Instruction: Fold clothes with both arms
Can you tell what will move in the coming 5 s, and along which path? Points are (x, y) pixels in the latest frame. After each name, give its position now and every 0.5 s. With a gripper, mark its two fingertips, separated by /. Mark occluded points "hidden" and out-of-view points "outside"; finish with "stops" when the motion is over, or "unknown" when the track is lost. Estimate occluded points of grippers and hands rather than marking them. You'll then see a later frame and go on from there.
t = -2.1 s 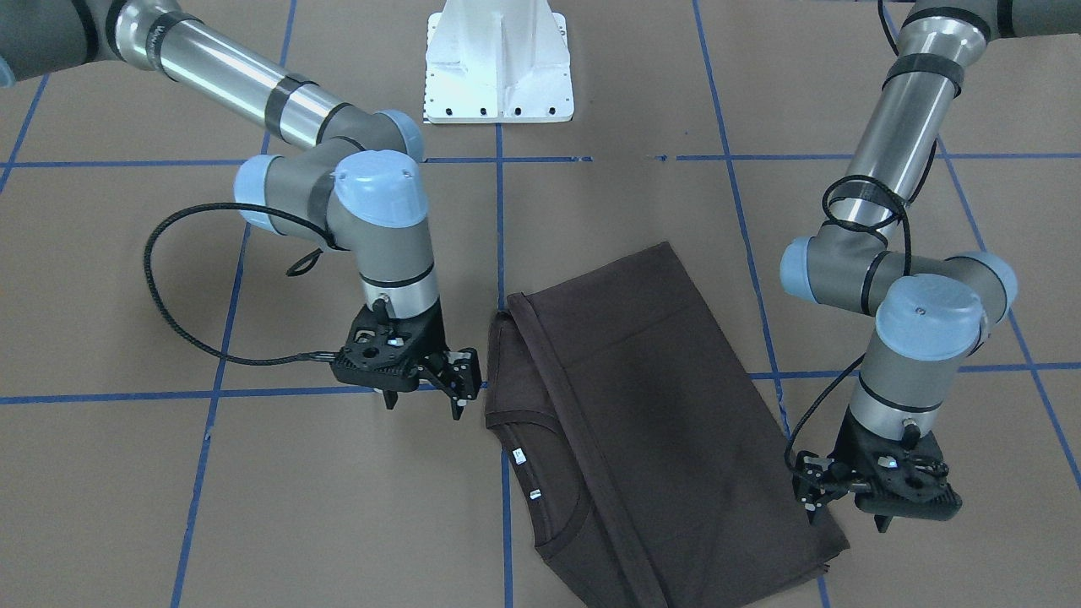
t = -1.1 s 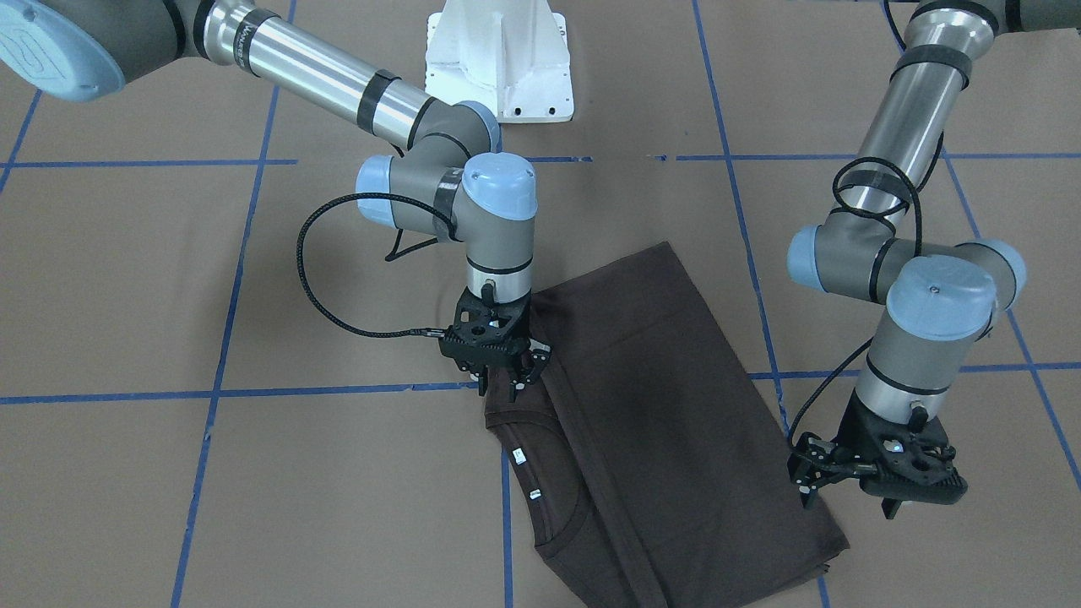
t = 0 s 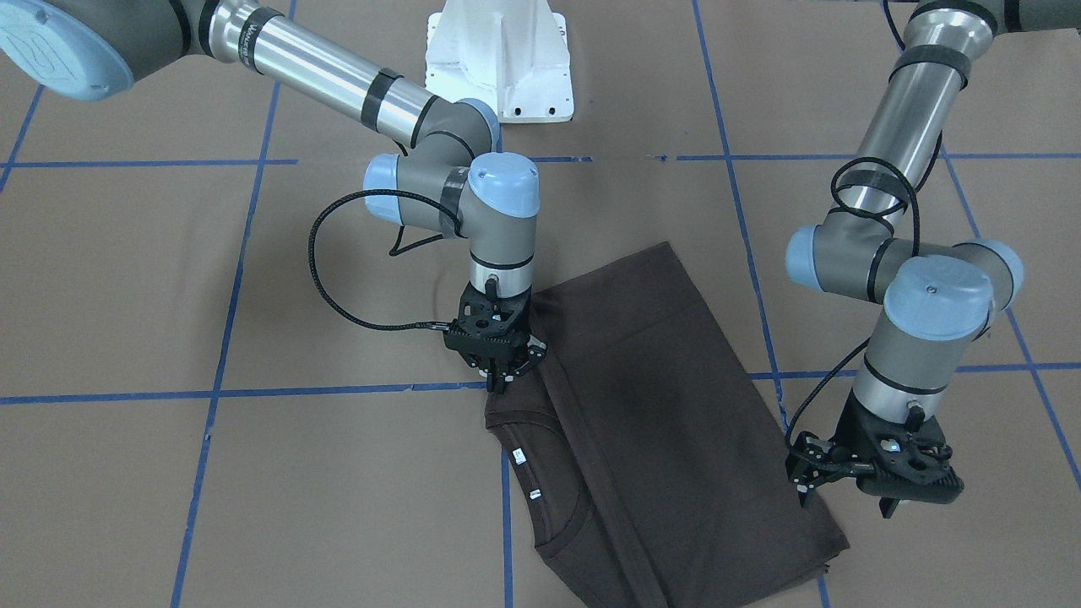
dark brown T-shirt: (650, 443) (607, 416) (564, 390) (526, 366) (506, 352) (486, 338) stops
robot's right gripper: (510, 391)/(488, 387) (499, 388)/(498, 387) (468, 345)/(467, 344) (396, 255)/(395, 255) (378, 236)/(370, 236) (406, 205)/(363, 207) (430, 174)/(384, 180) (428, 171)/(401, 176) (434, 176)/(413, 180) (435, 177)/(416, 180) (441, 177)/(423, 181)

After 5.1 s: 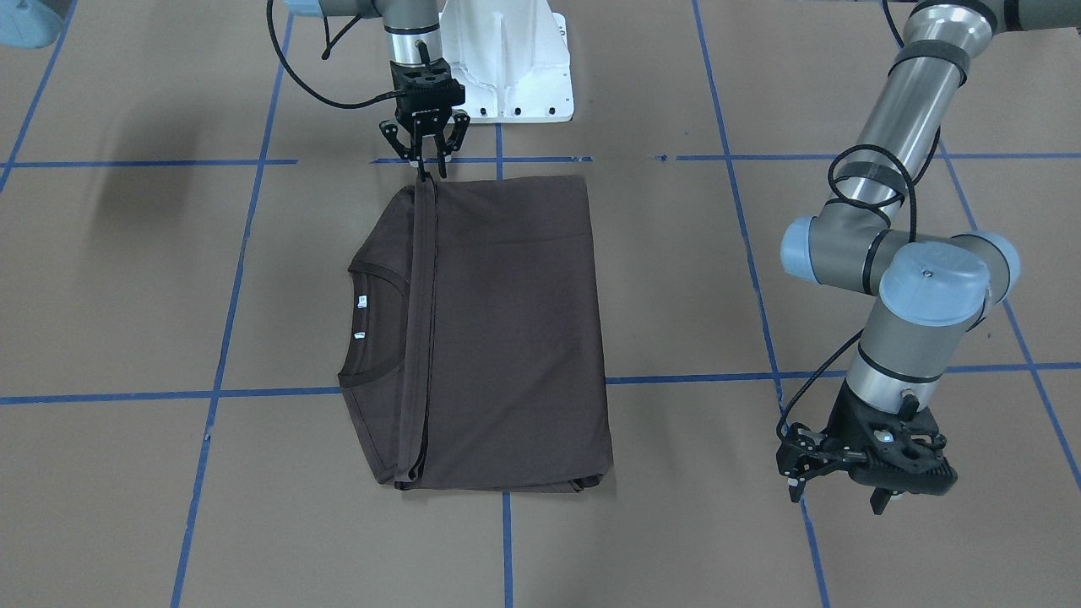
robot's left gripper: (871, 508)/(796, 496) (871, 508)/(796, 496) (871, 508)/(795, 496) (870, 508)/(794, 496) (871, 507)/(796, 495) (859, 500)/(784, 489) (763, 398)/(701, 384) (652, 252)/(605, 243) (589, 206)/(567, 206) (582, 192)/(561, 193) (578, 184)/(556, 185)
robot's right gripper: (443, 177)/(425, 181) (438, 181)/(422, 184) (429, 186)/(428, 186) (399, 189)/(398, 189) (389, 179)/(388, 179) (416, 160)/(383, 163) (425, 146)/(372, 157) (386, 162)/(338, 174) (365, 187)/(321, 190) (362, 194)/(318, 195) (361, 197)/(317, 197)

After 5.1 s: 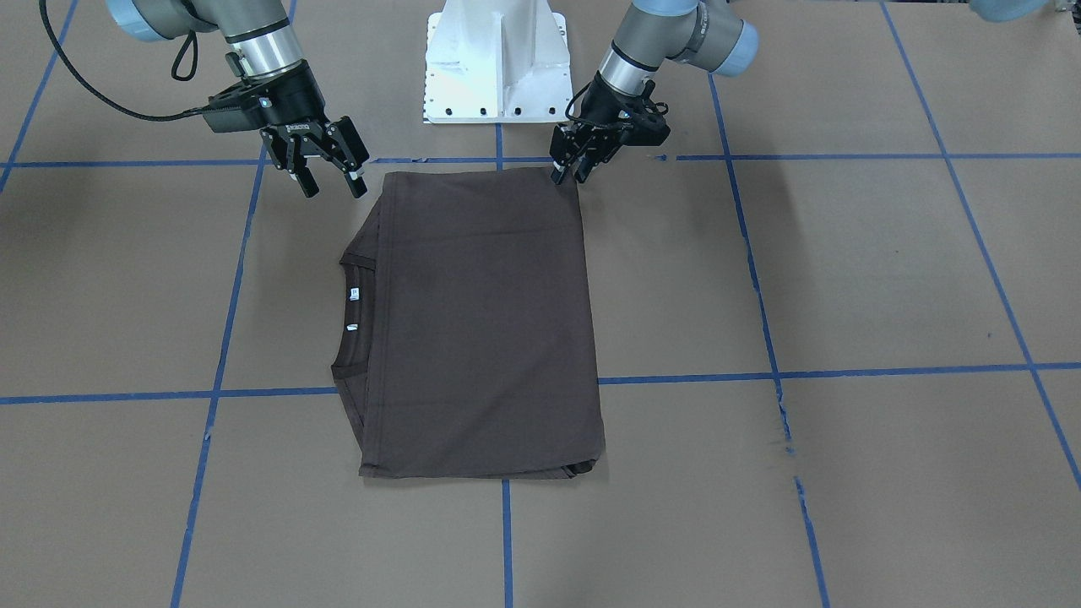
robot's left gripper: (576, 183)/(555, 184) (572, 183)/(556, 183) (571, 181)/(555, 182) (568, 176)/(551, 177) (560, 173)/(550, 173) (554, 172)/(554, 172) (551, 171)/(551, 171) stops
robot's right gripper: (361, 197)/(317, 197) (361, 196)/(317, 197) (362, 196)/(317, 197) (361, 197)/(317, 197) (360, 198)/(316, 198) (374, 207)/(333, 204) (408, 210)/(374, 201) (404, 200)/(368, 189) (404, 205)/(374, 196) stops

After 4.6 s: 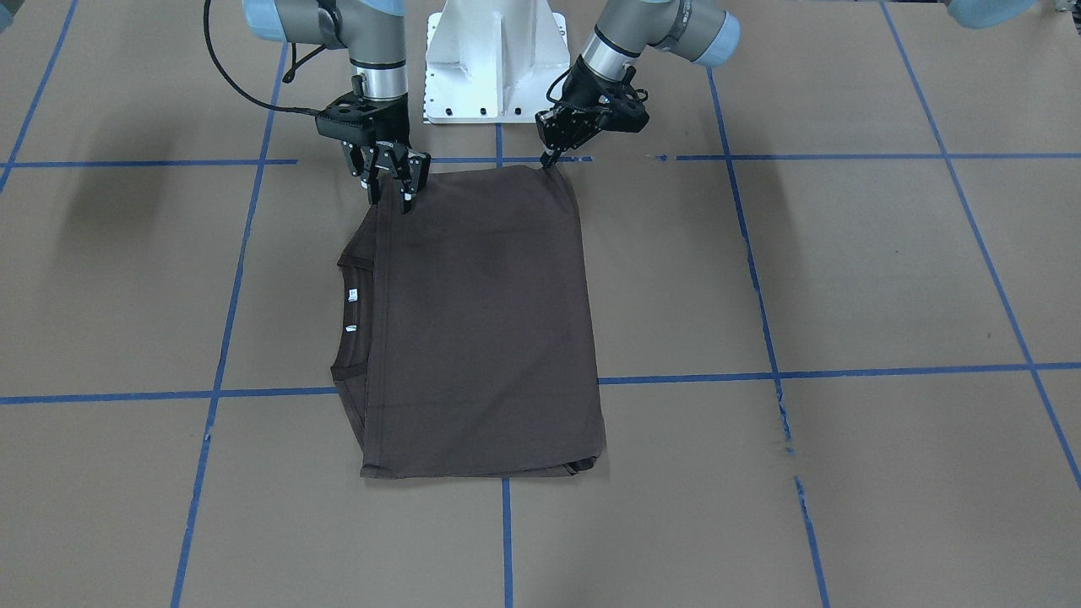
dark brown T-shirt: (475, 326) (475, 326) (475, 326) (475, 326) (479, 290) (484, 252) (489, 214) (495, 242) (502, 276) (503, 290) (503, 294)
robot's left gripper: (544, 167)/(544, 167) (544, 167)/(544, 167) (544, 167)/(544, 167) (544, 167)/(544, 167) (543, 166)/(543, 166) (540, 131)/(540, 131) (554, 38)/(554, 38) (564, 103)/(563, 103) (587, 212)/(586, 212) (610, 289)/(609, 289) (621, 327)/(620, 327)
robot's right gripper: (406, 213)/(377, 204) (406, 213)/(377, 204) (405, 213)/(375, 204) (399, 212)/(384, 208) (395, 210)/(393, 209) (405, 189)/(403, 189) (394, 125)/(391, 125) (408, 160)/(406, 159) (417, 240)/(415, 240) (433, 322)/(431, 322) (432, 334)/(430, 333)

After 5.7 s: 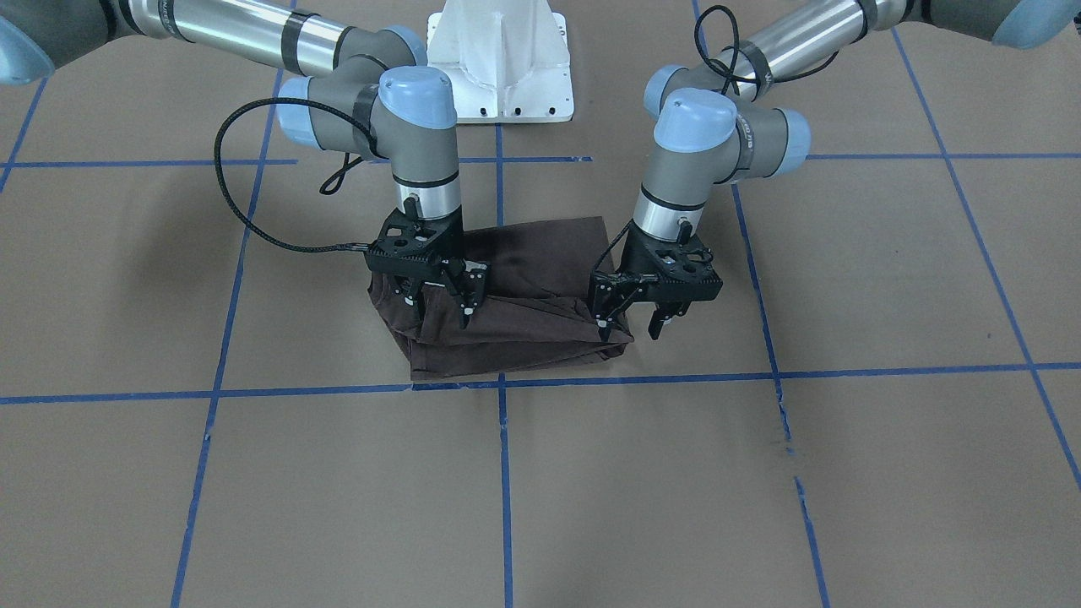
robot's left gripper: (646, 338)/(608, 339) (671, 341)/(612, 338) (673, 342)/(614, 339) (674, 342)/(615, 339) (674, 342)/(615, 339) (674, 340)/(615, 338) (663, 330)/(604, 325) stops
robot's right gripper: (462, 326)/(425, 320) (496, 290)/(437, 288) (488, 281)/(430, 283) (466, 292)/(409, 294) (444, 338)/(384, 337) (413, 406)/(344, 401) (430, 415)/(358, 414) (469, 388)/(414, 383) (472, 372)/(440, 368) (464, 369)/(444, 366) (445, 374)/(444, 374)

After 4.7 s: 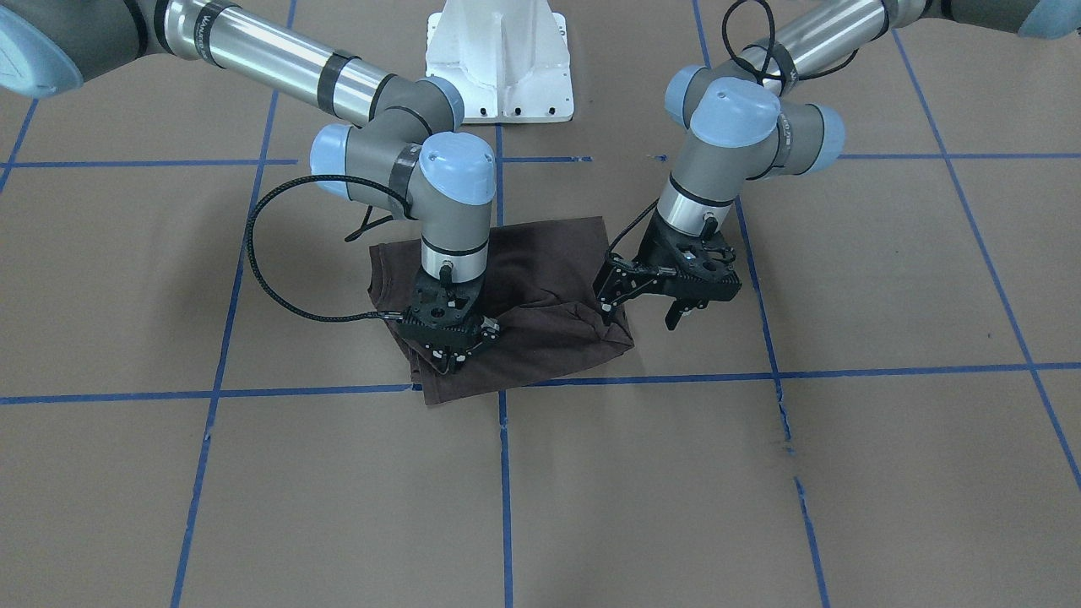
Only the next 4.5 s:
robot's left gripper: (666, 327)/(608, 322) (666, 327)/(608, 323) (666, 327)/(608, 323) (653, 322)/(596, 320) (617, 321)/(565, 326) (593, 331)/(572, 334) (591, 327)/(564, 334) (593, 332)/(573, 341) (595, 332)/(576, 344) (593, 342)/(591, 343)
robot's right gripper: (455, 369)/(447, 368) (435, 380)/(435, 379) (424, 389)/(416, 387) (450, 403)/(387, 392) (441, 399)/(370, 390) (436, 399)/(365, 390) (431, 399)/(360, 390) (426, 399)/(356, 389) (422, 399)/(352, 389) (416, 401)/(346, 391)

